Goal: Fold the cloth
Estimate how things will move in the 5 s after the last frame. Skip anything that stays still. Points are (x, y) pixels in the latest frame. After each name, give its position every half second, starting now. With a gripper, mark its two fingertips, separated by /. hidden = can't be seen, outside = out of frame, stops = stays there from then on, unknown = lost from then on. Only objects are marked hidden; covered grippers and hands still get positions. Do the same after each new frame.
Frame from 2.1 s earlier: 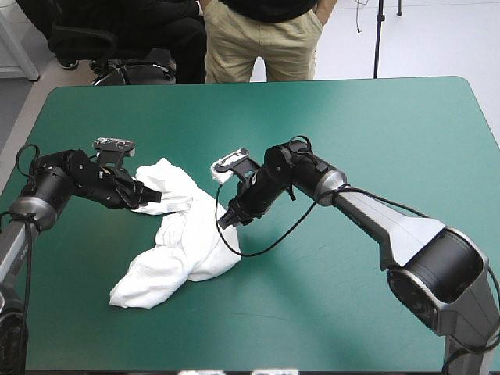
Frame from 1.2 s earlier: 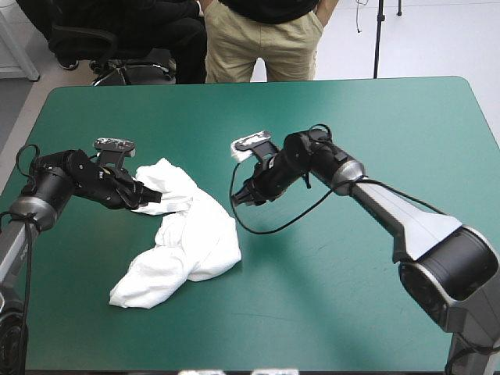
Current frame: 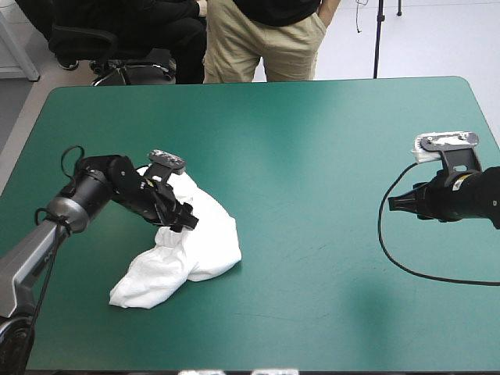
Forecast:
white cloth: (185, 238) (185, 238) (216, 246) (251, 255) (261, 259) (261, 259) (261, 259) (262, 258) stops
left gripper: (186, 220)/(173, 230) (199, 236)/(193, 240) (234, 247)/(231, 249) (268, 262)/(265, 264) (285, 256)/(270, 266) (245, 232)/(221, 249) (199, 260)/(177, 282) (189, 284)/(173, 303) (192, 295)/(183, 305) (194, 303)/(191, 306) (194, 303)/(191, 306)
right gripper: (412, 189)/(422, 218) (412, 189)/(422, 218) (412, 189)/(422, 218) (413, 190)/(422, 219) (413, 191)/(423, 220) (414, 191)/(423, 221) (414, 191)/(423, 222) (412, 194)/(422, 224) (410, 197)/(420, 227) (385, 205)/(396, 234) (317, 224)/(332, 249)

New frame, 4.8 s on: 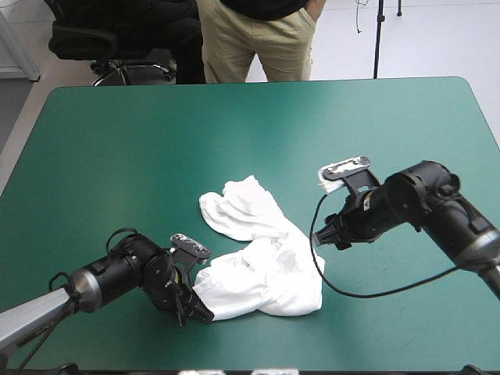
white cloth: (264, 255) (264, 255) (264, 255) (269, 242) (274, 225) (267, 129) (243, 58) (266, 159) (286, 229) (282, 221) (277, 213)
left gripper: (194, 303)/(191, 306) (194, 303)/(191, 306) (194, 303)/(191, 306) (194, 265)/(191, 268) (195, 218)/(192, 222) (130, 88)/(127, 94) (30, 3)/(28, 3) (123, 85)/(120, 91) (185, 190)/(183, 194) (178, 173)/(171, 184) (171, 157)/(158, 174)
right gripper: (327, 220)/(341, 248) (298, 232)/(312, 250) (295, 243)/(303, 252) (298, 220)/(303, 226) (302, 189)/(304, 193) (323, 89)/(325, 95) (364, 3)/(367, 11) (318, 104)/(321, 112) (314, 179)/(317, 185) (311, 162)/(319, 174) (309, 144)/(321, 164)

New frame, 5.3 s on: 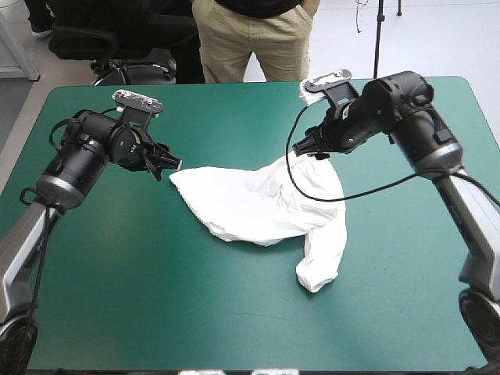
white cloth: (275, 209) (275, 209) (275, 209) (275, 209) (275, 209) (275, 209) (275, 208) (275, 207) (267, 181) (261, 148) (272, 174)
left gripper: (166, 148)/(152, 168) (178, 160)/(164, 174) (188, 171)/(176, 180) (184, 180)/(180, 183) (184, 180)/(181, 183) (184, 180)/(181, 183) (184, 180)/(181, 182) (184, 179)/(182, 181) (152, 118)/(150, 121) (101, 29)/(98, 34) (72, 19)/(69, 26)
right gripper: (307, 134)/(322, 158) (318, 143)/(333, 169) (327, 151)/(343, 177) (327, 152)/(343, 178) (305, 218)/(322, 241) (300, 268)/(315, 283) (301, 281)/(312, 287) (308, 268)/(312, 271) (355, 173)/(358, 177) (422, 50)/(425, 56) (470, 20)/(474, 28)

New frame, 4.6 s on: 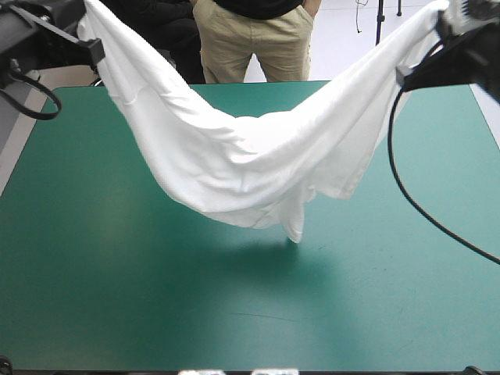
white cloth: (262, 141) (274, 180) (278, 231) (278, 241) stops
left gripper: (84, 5)/(81, 12) (70, 22)/(67, 29) (144, 133)/(142, 137) (168, 163)/(164, 166) (169, 159)/(157, 165) (156, 132)/(138, 147) (158, 135)/(140, 152) (173, 162)/(156, 175) (171, 169)/(162, 176) (170, 175)/(166, 177) (170, 175)/(166, 177)
right gripper: (439, 23)/(442, 30) (476, 20)/(480, 28) (381, 117)/(384, 120) (349, 140)/(353, 142) (341, 142)/(355, 145) (349, 122)/(364, 135) (357, 110)/(368, 130) (359, 112)/(370, 132) (368, 139)/(380, 162) (372, 181)/(385, 207) (361, 271)/(378, 302)

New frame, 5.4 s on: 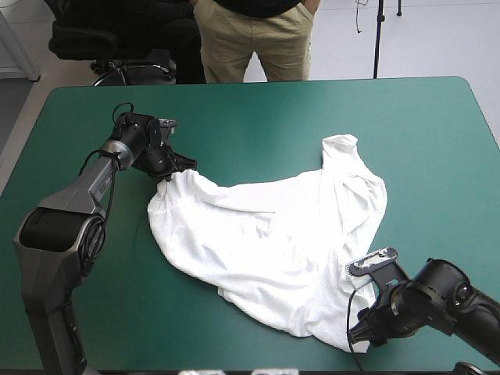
white cloth: (278, 241) (278, 241) (274, 233) (261, 197) (249, 139) (246, 111) (251, 155) (252, 201) (251, 203) stops
left gripper: (170, 175)/(166, 177) (170, 175)/(166, 177) (165, 169)/(162, 171) (140, 131)/(137, 133) (87, 49)/(84, 49) (32, 0)/(30, 0) (49, 25)/(48, 28) (121, 73)/(119, 78) (152, 112)/(149, 115) (153, 121)/(148, 131) (148, 125)/(141, 143)
right gripper: (359, 316)/(378, 344) (346, 315)/(359, 333) (353, 288)/(356, 291) (356, 164)/(358, 168) (388, 61)/(391, 62) (423, 0)/(427, 0) (418, 26)/(422, 29) (372, 71)/(375, 77) (339, 105)/(342, 109) (337, 108)/(343, 117) (339, 106)/(349, 120)

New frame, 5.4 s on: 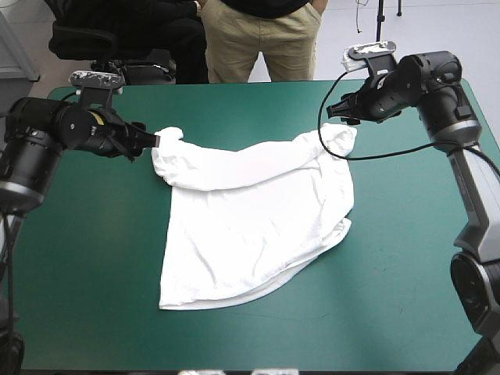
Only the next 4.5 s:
white cloth: (251, 205) (251, 205) (251, 205) (251, 205) (251, 205) (251, 205) (251, 205) (252, 202) (256, 187) (261, 172)
left gripper: (144, 127)/(136, 152) (163, 219)/(149, 242) (168, 286)/(141, 300) (169, 297)/(146, 309) (169, 300)/(158, 306) (170, 302)/(166, 304) (170, 302)/(166, 304) (170, 287)/(166, 290) (170, 226)/(166, 229) (170, 164)/(167, 168)
right gripper: (341, 104)/(354, 123) (347, 104)/(360, 126) (347, 104)/(360, 126) (347, 116)/(362, 135) (348, 166)/(368, 171) (345, 202)/(367, 199) (337, 219)/(357, 217) (332, 224)/(349, 222) (339, 190)/(350, 191) (346, 157)/(350, 160)

